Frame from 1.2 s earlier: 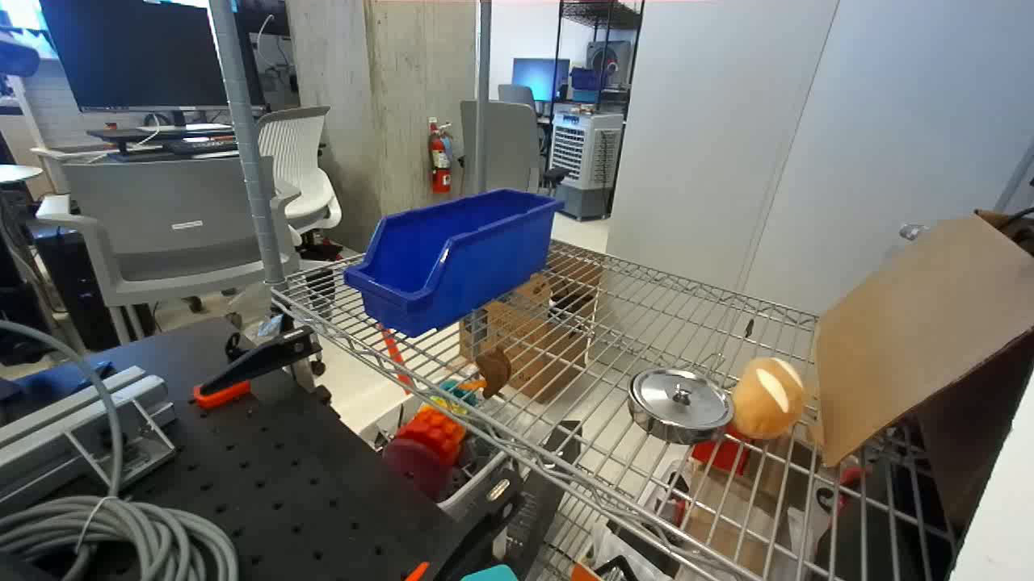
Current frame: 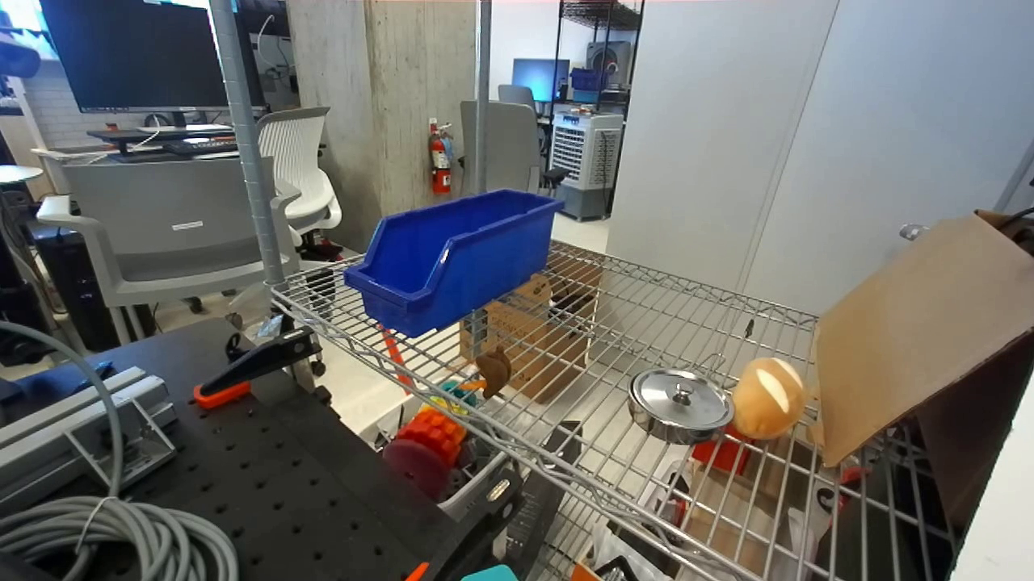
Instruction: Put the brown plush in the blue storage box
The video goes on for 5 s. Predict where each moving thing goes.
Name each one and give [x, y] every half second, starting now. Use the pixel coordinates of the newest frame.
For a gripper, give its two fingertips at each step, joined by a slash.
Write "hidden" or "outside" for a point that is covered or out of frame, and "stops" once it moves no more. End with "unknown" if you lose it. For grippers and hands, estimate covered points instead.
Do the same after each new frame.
brown bread-shaped plush: [767, 399] [767, 399] [767, 399] [767, 399] [767, 399] [774, 402] [759, 330] [650, 250] [488, 190] [415, 175] [386, 178]
gripper: outside [740, 10]/[620, 31] [796, 193]/[695, 179] [812, 294]/[726, 269] [813, 372]/[736, 342] [809, 421]/[752, 397] [786, 357]/[770, 352] [669, 228]/[663, 227] [498, 187]/[492, 186] [379, 180]/[374, 179] [393, 184]/[388, 183]

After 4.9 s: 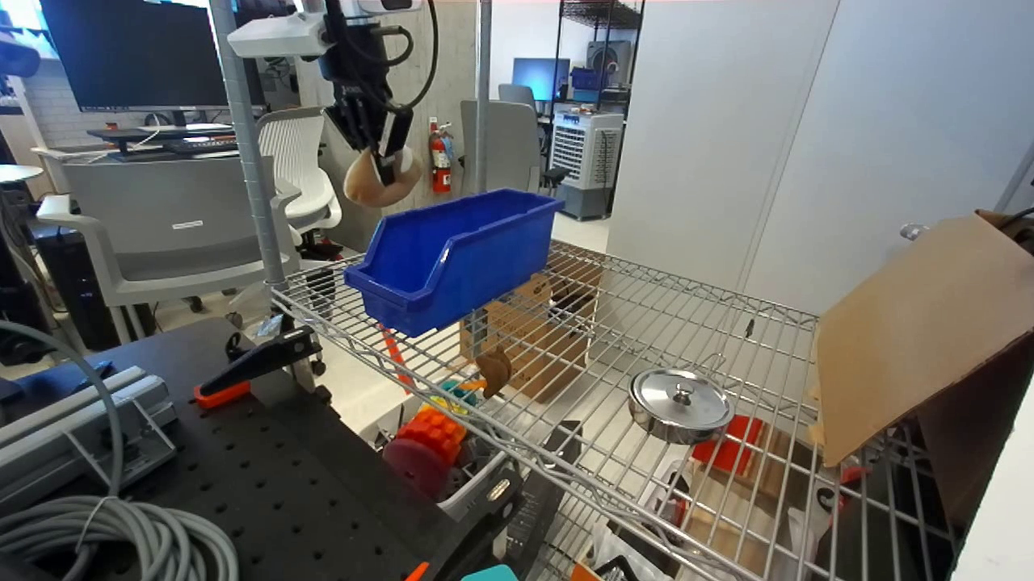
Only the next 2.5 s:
brown bread-shaped plush: [381, 176] [411, 211] [424, 247] [423, 263] [418, 271] [413, 279]
gripper: [389, 182]/[384, 181] [420, 215]/[416, 215] [434, 256]/[429, 255] [434, 276]/[429, 275] [438, 276]/[424, 273] [443, 263]/[406, 257]

